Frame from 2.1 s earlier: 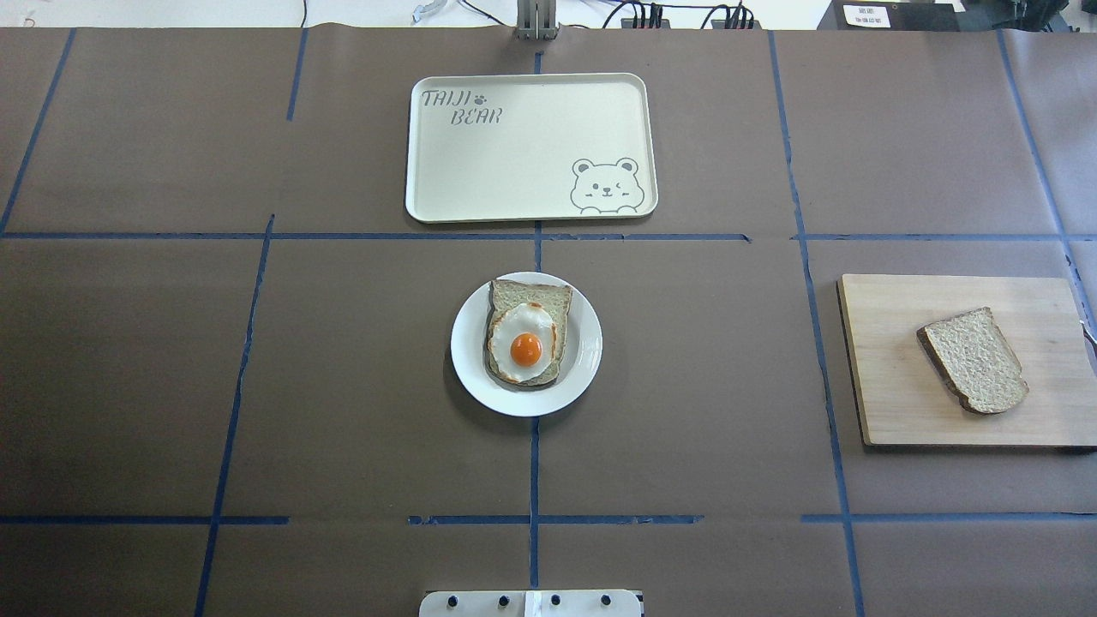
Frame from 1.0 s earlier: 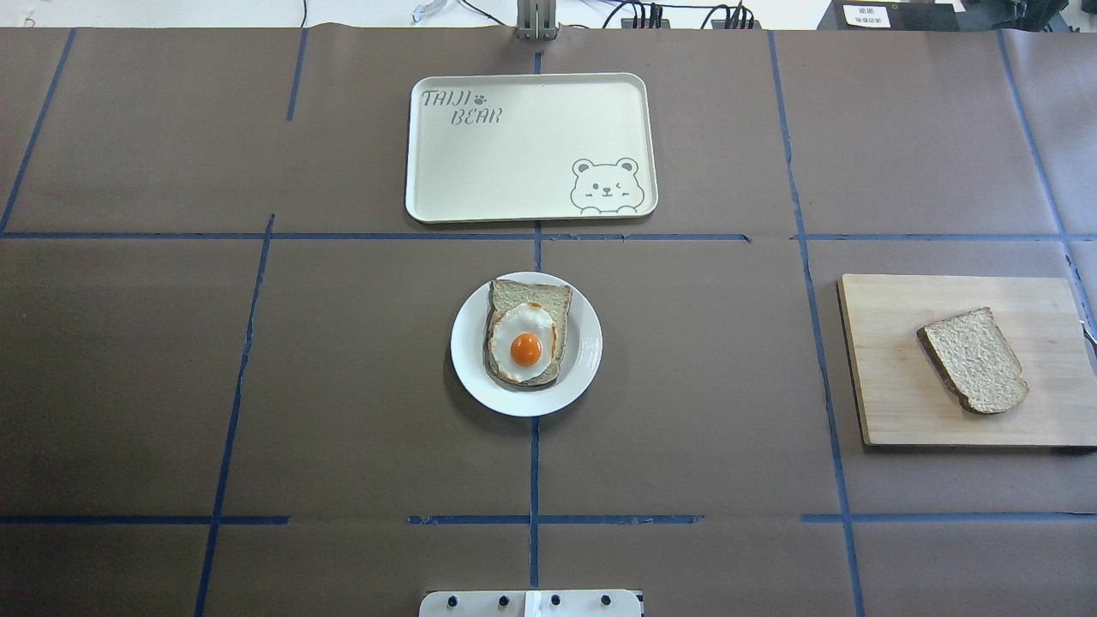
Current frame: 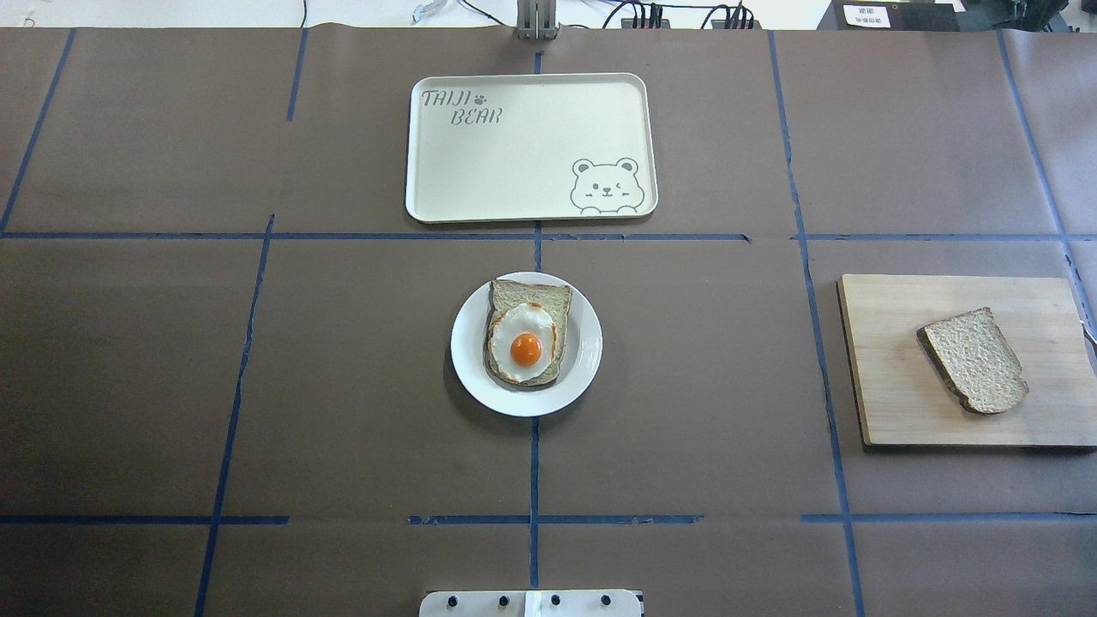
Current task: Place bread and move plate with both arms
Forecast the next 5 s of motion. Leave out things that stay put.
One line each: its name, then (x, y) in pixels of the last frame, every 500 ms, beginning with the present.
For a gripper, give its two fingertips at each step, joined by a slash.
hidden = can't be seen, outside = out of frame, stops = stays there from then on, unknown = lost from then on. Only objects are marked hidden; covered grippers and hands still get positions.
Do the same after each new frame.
plain bread slice: (974, 360) (974, 360) (974, 360) (974, 360) (974, 360) (974, 360) (975, 360) (976, 360) (973, 359) (959, 347) (924, 309)
robot's right gripper: outside (1031, 319)/(1089, 318) (1003, 346)/(1061, 342) (988, 341)/(1042, 338) (989, 346)/(1030, 344) (987, 352)/(1027, 350) (987, 354)/(1023, 352) (998, 354)/(1008, 353) (1002, 353)/(1006, 352) (997, 341)/(1000, 341) (976, 305)/(977, 305)

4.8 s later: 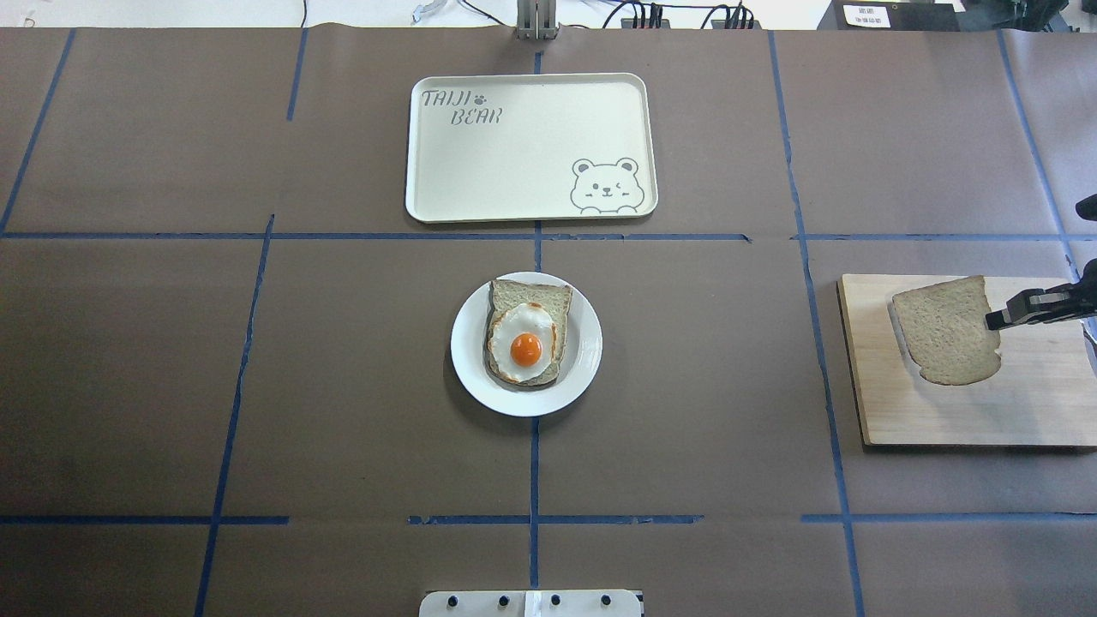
plain bread slice: (946, 331) (883, 266) (751, 218) (573, 262) (528, 307) (524, 331) stops
robot's left gripper: outside outside outside outside outside outside outside outside outside (29, 196)/(86, 189) (146, 206)/(195, 187)
robot's right gripper: (987, 320)/(989, 320) (929, 259)/(931, 259) (791, 212)/(792, 213) (600, 257)/(601, 258) (552, 311)/(554, 312) (556, 332)/(558, 333) (558, 334)/(562, 336) (541, 315)/(585, 333) (593, 252)/(642, 276) (690, 195)/(747, 208) (778, 201)/(846, 190)

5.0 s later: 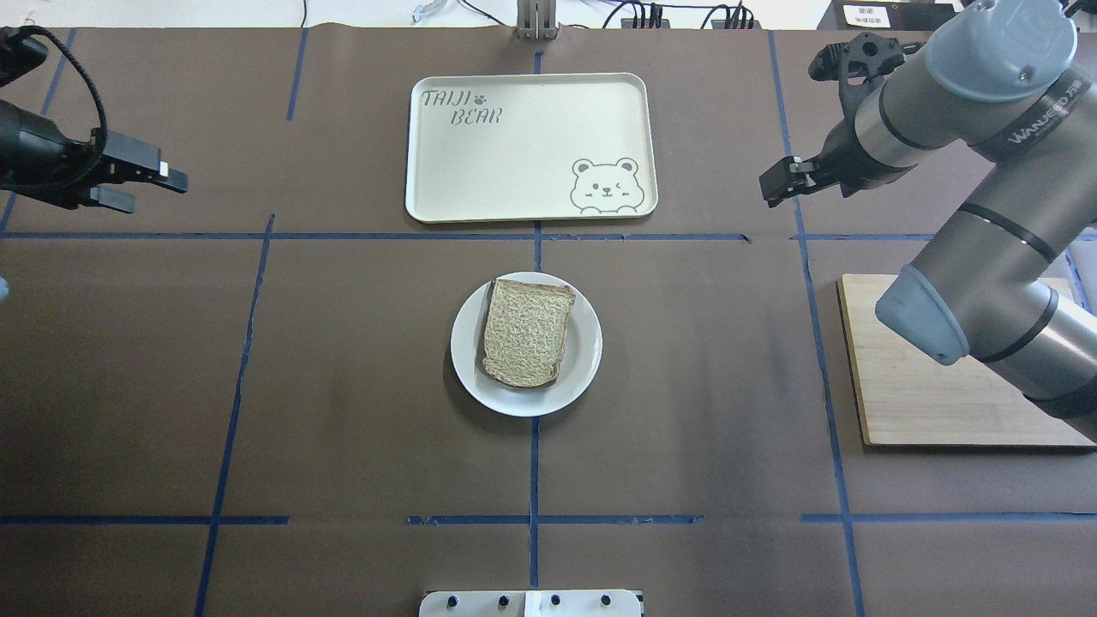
plain bread slice: (526, 333) (526, 333) (526, 333) (526, 333) (526, 333) (529, 332) (534, 330) (538, 329) (550, 326) (563, 322) (572, 301)
white round plate: (526, 344) (526, 344) (526, 344) (526, 344) (526, 344) (529, 344) (533, 342) (536, 341) (546, 339) (556, 336) (565, 316)
bread slice with egg topping: (526, 334) (526, 334) (526, 334) (526, 334) (526, 334) (529, 334) (533, 333) (536, 333) (546, 330) (556, 328) (564, 307)
robot's left gripper: (138, 206)/(188, 187) (305, 262)/(352, 237) (405, 323)/(449, 303) (437, 340)/(464, 329) (455, 350)/(482, 340) (462, 354)/(483, 346) (466, 354)/(487, 346) (474, 351)/(488, 346) (489, 347)/(495, 344) (502, 343)/(504, 342) (514, 334)/(516, 332)
robot's right gripper: (773, 201)/(840, 191) (876, 208)/(943, 190) (925, 208)/(989, 193) (928, 208)/(993, 194) (929, 207)/(993, 194) (929, 207)/(993, 194) (929, 207)/(993, 193) (930, 205)/(995, 192) (933, 203)/(998, 190) stops

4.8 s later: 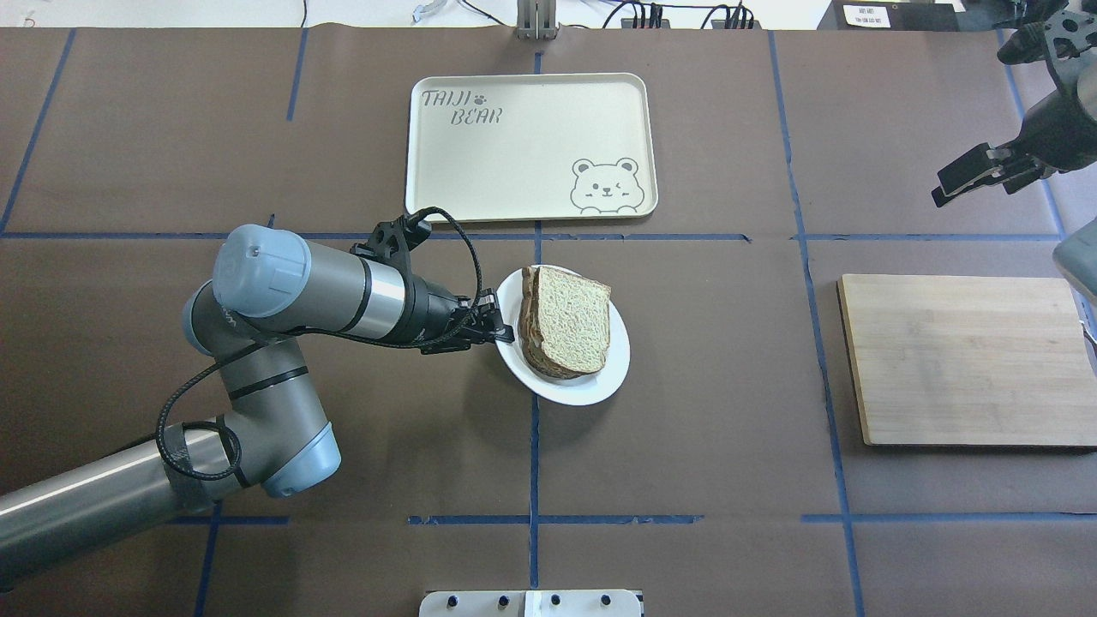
plain bread slice: (571, 320) (575, 264) (580, 206) (566, 137) (538, 112) (528, 109) stops
white round plate: (562, 334) (571, 282) (580, 229) (569, 157) (539, 129) (528, 126) stops
bread slice with egg topping: (562, 326) (568, 272) (574, 218) (562, 150) (534, 124) (524, 120) stops
robot's left gripper: (511, 338)/(513, 337) (517, 310)/(519, 308) (529, 251)/(531, 249) (535, 192)/(535, 189) (511, 158)/(512, 155) (507, 157)/(508, 154) (483, 162)/(502, 129) (400, 145)/(441, 102) (273, 159)/(332, 137) (103, 173)/(169, 168) outside
robot's right gripper: (937, 200)/(1003, 187) (940, 197)/(1006, 185) (949, 192)/(1015, 181) (964, 176)/(1029, 166) (984, 178)/(1049, 166) (1019, 170)/(1084, 158) (1044, 164)/outside (1086, 177)/outside outside outside outside

